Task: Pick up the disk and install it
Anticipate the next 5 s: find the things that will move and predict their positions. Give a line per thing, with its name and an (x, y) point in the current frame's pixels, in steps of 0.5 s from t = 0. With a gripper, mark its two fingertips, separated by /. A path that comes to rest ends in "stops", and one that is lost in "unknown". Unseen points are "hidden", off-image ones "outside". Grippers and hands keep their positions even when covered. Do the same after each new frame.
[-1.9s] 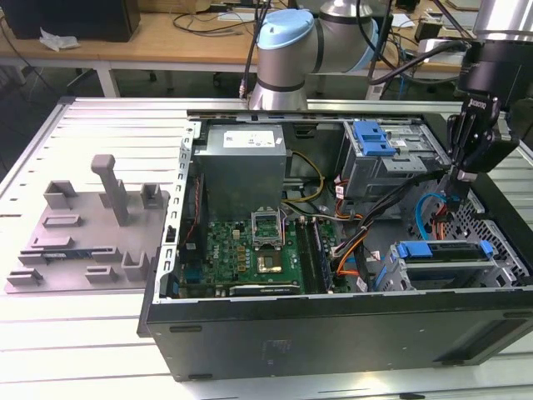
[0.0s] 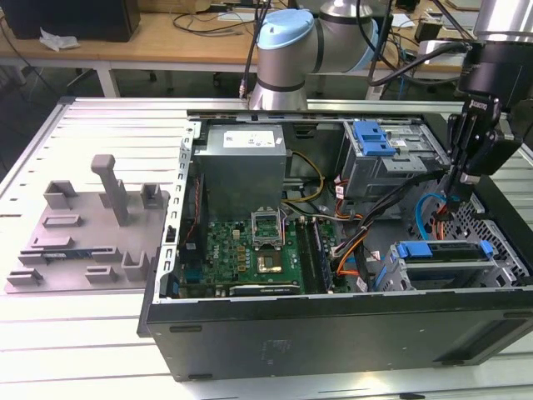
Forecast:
gripper: (458, 189)/(462, 193) (459, 191)/(464, 195) (460, 192)/(462, 194) (460, 193)/(462, 195) (461, 193)/(463, 195) (463, 197)/(465, 199) (469, 209)/(471, 212) (469, 213)/(471, 217) (467, 213)/(468, 217) (461, 207)/(463, 210) (460, 205)/(462, 209)

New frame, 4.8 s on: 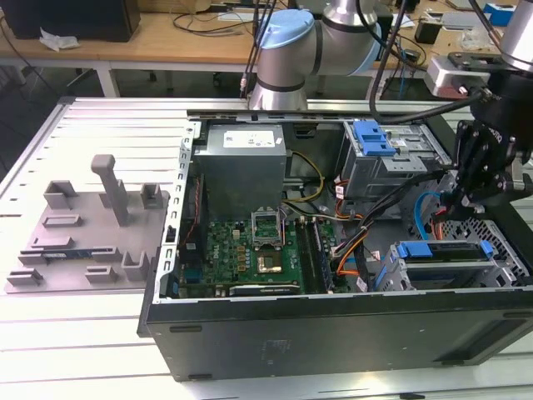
black SATA power connector with red and orange wires: (447, 217) (448, 218) (450, 219) (451, 220) (454, 223) (456, 226) (457, 229) (458, 230) (459, 232) stops
gripper: (460, 205)/(462, 208) (462, 207)/(464, 210) (463, 208)/(465, 212) (463, 209)/(466, 213) (466, 212)/(468, 216) (468, 216)/(470, 219) (469, 218)/(471, 222) (473, 223)/(476, 226) stops

